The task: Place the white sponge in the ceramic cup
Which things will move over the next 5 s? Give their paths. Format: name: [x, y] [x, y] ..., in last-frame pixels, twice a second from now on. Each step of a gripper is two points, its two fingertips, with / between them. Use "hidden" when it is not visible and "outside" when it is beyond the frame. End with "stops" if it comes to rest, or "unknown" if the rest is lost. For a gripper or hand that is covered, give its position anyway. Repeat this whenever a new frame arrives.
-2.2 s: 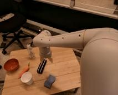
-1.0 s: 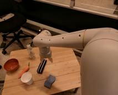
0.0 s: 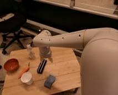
robot's right gripper: [41, 62]/[53, 61] [41, 62]/[53, 61] [45, 64]/[57, 64] [48, 69]/[59, 71] [48, 75]/[59, 77] [45, 78]/[56, 80] [46, 78]/[57, 80] [46, 77]/[56, 80] [46, 76]/[56, 79] stops

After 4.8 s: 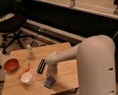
blue sponge: [50, 82] [50, 82] [49, 82] [48, 81] [44, 79] [40, 77] [39, 77] [39, 76] [36, 72] [32, 70] [29, 72]
robot's right gripper: [47, 76]/[57, 78] [47, 76]/[57, 78] [48, 77]/[55, 78] [51, 76]/[52, 76] [47, 73]/[48, 73] [43, 71]/[44, 71] [43, 71]/[43, 71] [43, 71]/[43, 71] [37, 65]/[38, 65] [33, 61]/[34, 61] [30, 64]/[31, 64]

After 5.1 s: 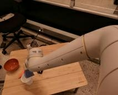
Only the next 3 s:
blue sponge: [29, 72] [26, 75] [25, 75] [25, 75] [25, 75] [26, 76] [26, 77]
robot's right gripper: [29, 65]/[30, 64] [26, 68]/[27, 67] [23, 68]/[24, 68] [23, 67]/[24, 66] [19, 71]/[28, 64] [17, 73]/[30, 62] [16, 75]/[29, 64]

